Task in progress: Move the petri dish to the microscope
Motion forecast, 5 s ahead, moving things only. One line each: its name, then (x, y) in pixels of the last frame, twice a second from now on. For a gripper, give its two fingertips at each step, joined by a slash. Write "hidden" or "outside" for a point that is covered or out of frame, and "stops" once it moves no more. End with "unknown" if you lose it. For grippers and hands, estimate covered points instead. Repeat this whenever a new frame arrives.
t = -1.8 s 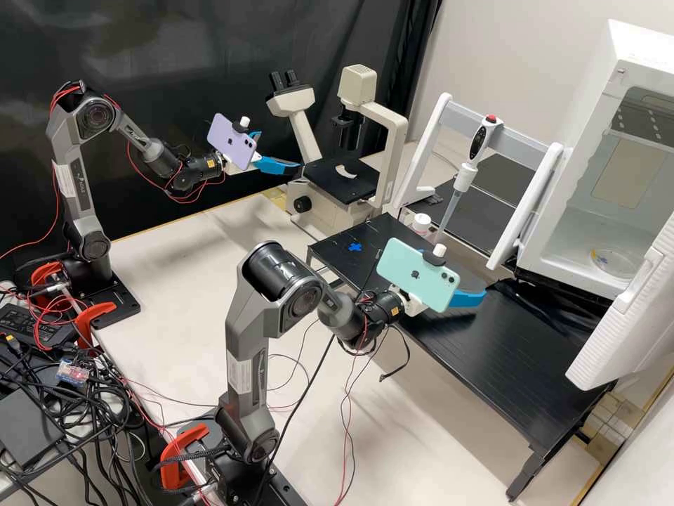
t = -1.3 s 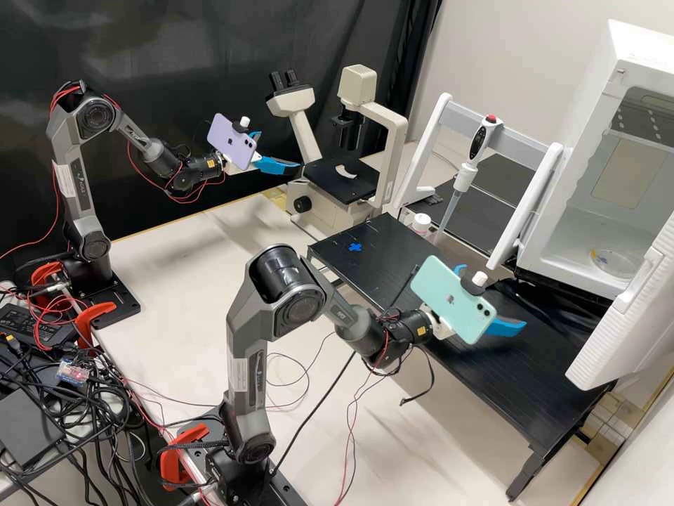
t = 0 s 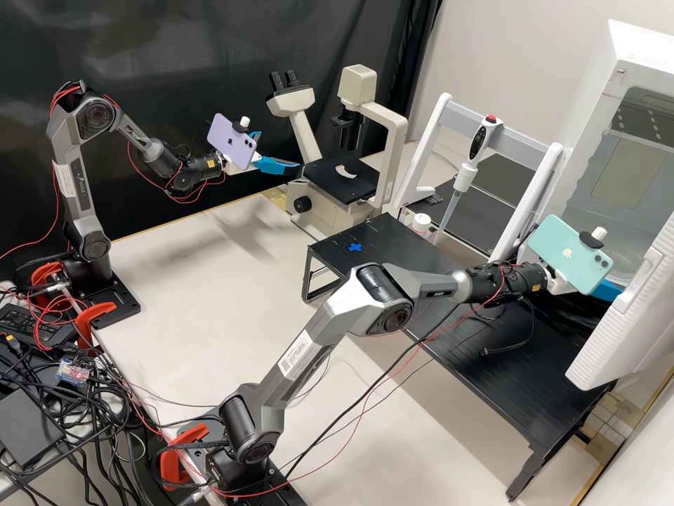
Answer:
robot's right gripper: (638, 294)/(588, 244) (649, 291)/(597, 246) (650, 289)/(598, 242) (641, 275)/(606, 247) (635, 279)/(600, 249) (636, 290)/(605, 258) (640, 303)/(608, 271) (631, 300)/(597, 267) (601, 302)/(565, 269) (547, 324)/(511, 290) (492, 294)/(451, 266)

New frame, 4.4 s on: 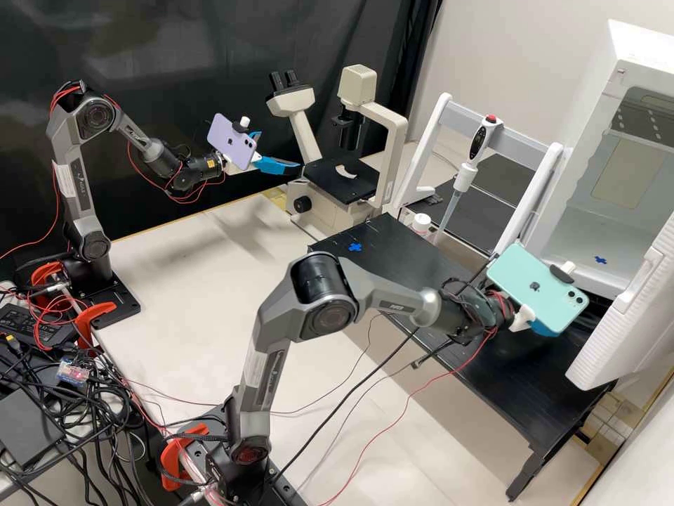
robot's right gripper: (561, 320)/(525, 287) (497, 297)/(457, 269) (445, 243)/(401, 224) (389, 195)/(346, 187) (373, 171)/(332, 164) (361, 161)/(322, 154) (368, 182)/(334, 172) (374, 161)/(339, 150) (376, 158)/(342, 148) (381, 191)/(348, 179) (380, 194)/(346, 181)

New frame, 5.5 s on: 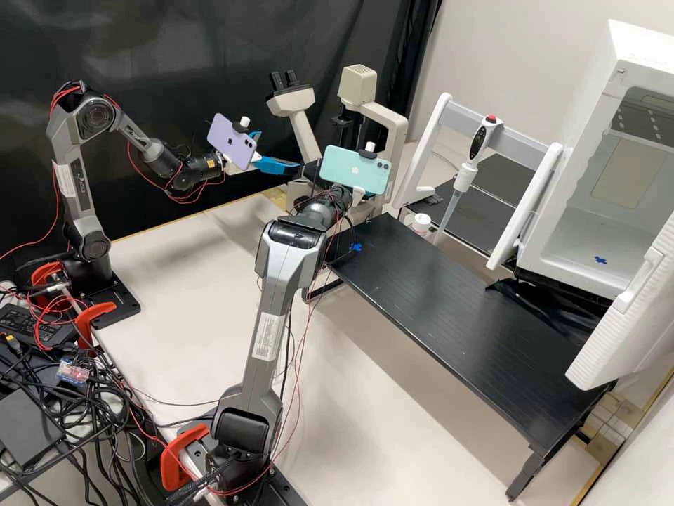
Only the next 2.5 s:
robot's right gripper: (382, 189)/(350, 175) (378, 185)/(345, 172) (358, 172)/(324, 163) (362, 168)/(328, 159) (376, 176)/(325, 162) (377, 180)/(325, 166)

